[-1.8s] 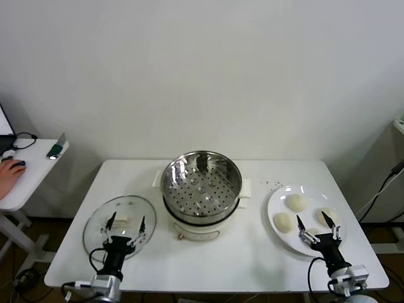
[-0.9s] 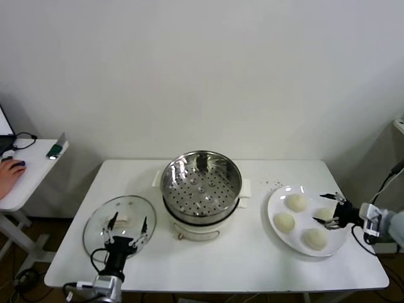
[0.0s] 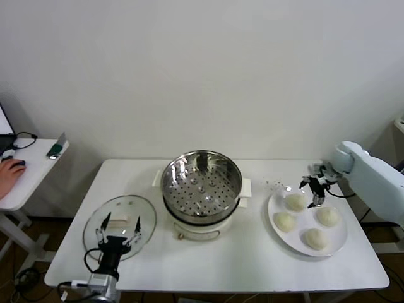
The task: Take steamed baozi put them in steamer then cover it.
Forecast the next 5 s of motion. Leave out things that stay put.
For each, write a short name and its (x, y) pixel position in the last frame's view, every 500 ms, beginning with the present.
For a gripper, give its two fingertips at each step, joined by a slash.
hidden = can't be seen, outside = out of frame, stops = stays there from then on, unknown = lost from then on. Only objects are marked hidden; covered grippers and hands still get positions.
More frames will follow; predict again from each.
white baozi: (296, 202) (296, 202) (296, 202) (278, 184) (260, 166) (242, 148) (216, 160) (203, 174) stops
robot's left gripper: (107, 217)/(135, 221) (102, 218)/(130, 222) (102, 220)/(130, 223) (99, 222)/(127, 225) (96, 224)/(125, 227) (97, 226)/(125, 229) (95, 227)/(123, 230) (96, 226)/(124, 229) (95, 227)/(124, 230) (97, 225)/(125, 228) (99, 225)/(128, 229)
robot's right gripper: (298, 190)/(305, 209) (296, 193)/(305, 212) (293, 197)/(302, 215) (292, 196)/(299, 210) (272, 165)/(284, 178) (226, 147)/(244, 155) (199, 161)/(218, 163) (193, 177)/(212, 176) (192, 172)/(214, 171) (208, 146)/(230, 156) (266, 161)/(276, 183)

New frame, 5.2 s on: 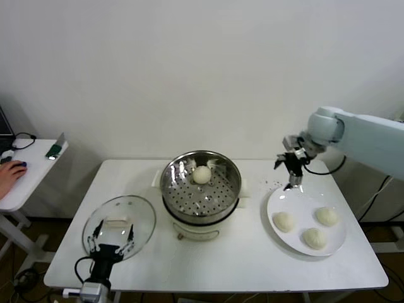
white baozi: (284, 222) (284, 222) (284, 222) (283, 221) (262, 182) (240, 154) (217, 170) (194, 186) (184, 193) stops
robot's left gripper: (99, 225)/(128, 229) (96, 228)/(125, 231) (96, 230)/(125, 233) (96, 230)/(124, 234) (100, 230)/(129, 234) (104, 231)/(133, 235) (106, 229)/(134, 234) (104, 228)/(132, 233) stops
robot's right gripper: (280, 179)/(287, 200) (285, 209)/(291, 230) (281, 214)/(287, 234) (282, 213)/(286, 230) (272, 166)/(275, 183) (226, 146)/(229, 163) (190, 168)/(193, 185) (182, 183)/(186, 201) (190, 175)/(195, 195) (240, 171)/(249, 193) (288, 204)/(297, 227)

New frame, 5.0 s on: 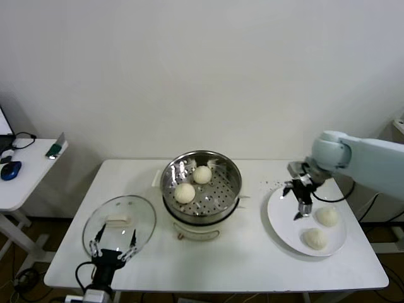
white baozi: (315, 239) (315, 239) (315, 239) (313, 232) (296, 198) (257, 174) (221, 186) (209, 198) (208, 202) stops
robot's right gripper: (288, 204)/(297, 227) (310, 224)/(320, 247) (312, 229)/(322, 252) (309, 229)/(318, 246) (291, 188)/(306, 203) (245, 164)/(265, 171) (208, 185)/(228, 186) (197, 205)/(217, 202) (195, 201)/(220, 199) (218, 158)/(241, 168) (280, 153)/(291, 173)

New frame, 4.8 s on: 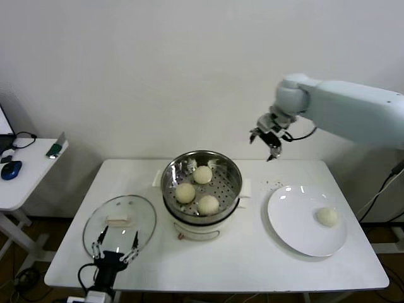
white baozi: (327, 217) (327, 217) (327, 217) (327, 217) (326, 216) (318, 202) (288, 157) (246, 152) (222, 169) (219, 181) (220, 185)
robot's right gripper: (253, 145)/(269, 164) (308, 176)/(316, 197) (328, 200)/(336, 222) (325, 208)/(333, 229) (323, 210)/(331, 229) (319, 201)/(325, 218) (288, 153)/(291, 169) (245, 142)/(248, 159) (220, 161)/(223, 178) (218, 177)/(222, 193) (218, 176)/(224, 196)

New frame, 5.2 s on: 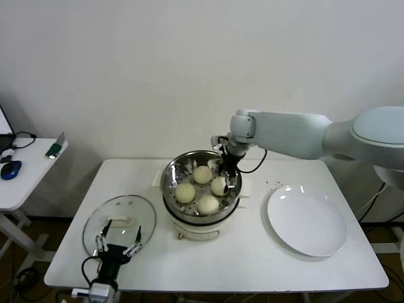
robot's left gripper: (108, 225)/(136, 230) (107, 224)/(135, 229) (105, 222)/(133, 227) (104, 221)/(132, 226) (99, 218)/(128, 225) (99, 213)/(120, 226) (107, 214)/(115, 230) (109, 212)/(113, 227) (111, 207)/(114, 222) (113, 203)/(117, 215) (115, 207)/(116, 210)
robot's right gripper: (219, 174)/(224, 193) (224, 155)/(227, 175) (227, 138)/(226, 160) (244, 119)/(231, 139) (284, 115)/(261, 126) (325, 140)/(300, 144) (340, 157)/(315, 158) (345, 166)/(319, 167) (344, 170)/(318, 172) (341, 174)/(316, 175) (340, 175)/(315, 177)

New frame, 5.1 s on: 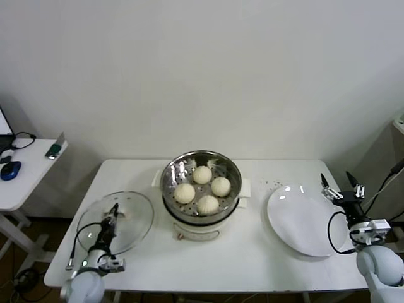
glass lid with white handle: (116, 224) (102, 211) (89, 189) (136, 179) (178, 177) (198, 179) (202, 182) stops
robot's left gripper: (114, 207)/(114, 209) (101, 197)/(102, 198) (81, 173)/(82, 175) (122, 159)/(123, 160) (172, 159)/(173, 161) (193, 162)/(194, 164) (198, 162)/(198, 164) (198, 164)/(198, 166) (197, 165)/(197, 167) (195, 164)/(196, 171) (189, 160)/(193, 178)
robot's right gripper: (341, 175)/(315, 177) (342, 175)/(317, 177) (334, 180)/(309, 183) (325, 183)/(301, 186) (324, 184)/(301, 188) (324, 184)/(301, 188) (323, 185)/(300, 188) (323, 185)/(300, 189) (323, 185)/(301, 189) (325, 185)/(302, 189) (325, 188)/(302, 192)

